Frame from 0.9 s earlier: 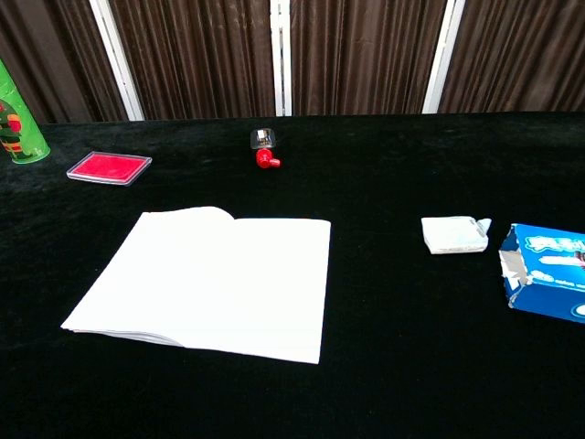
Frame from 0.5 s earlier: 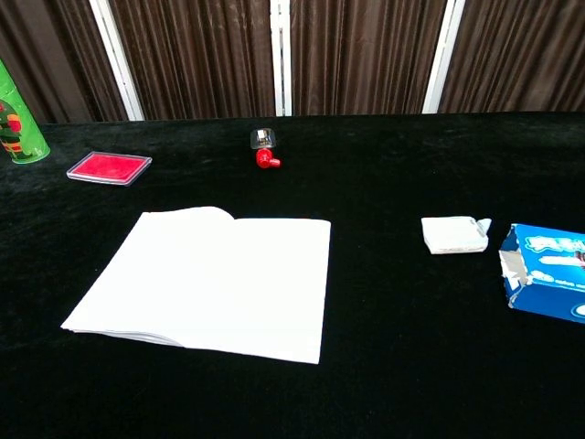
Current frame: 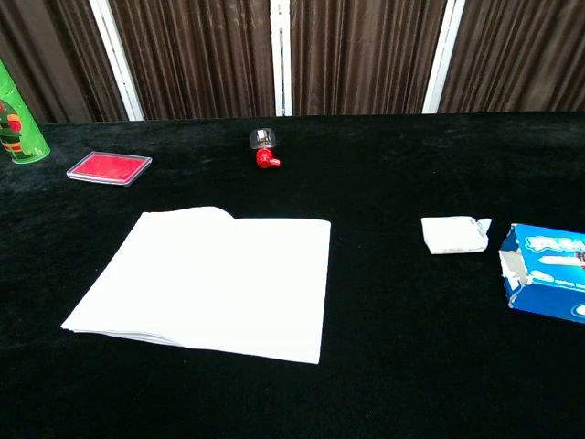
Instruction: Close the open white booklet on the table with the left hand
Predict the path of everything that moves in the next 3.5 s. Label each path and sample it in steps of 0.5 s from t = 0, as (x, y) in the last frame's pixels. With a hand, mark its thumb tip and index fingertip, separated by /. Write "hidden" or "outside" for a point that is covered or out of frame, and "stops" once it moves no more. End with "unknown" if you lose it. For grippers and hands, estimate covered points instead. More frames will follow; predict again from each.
white booklet: (210, 283) (210, 283) (210, 283) (212, 282) (219, 273) (228, 252) (262, 278) (262, 278)
left robot hand: outside (15, 326)/(78, 210) (80, 336)/(139, 238) (99, 335)/(154, 245) (111, 300)/(163, 224) (138, 253)/(188, 174) (181, 251)/(234, 160) (34, 267)/(75, 140)

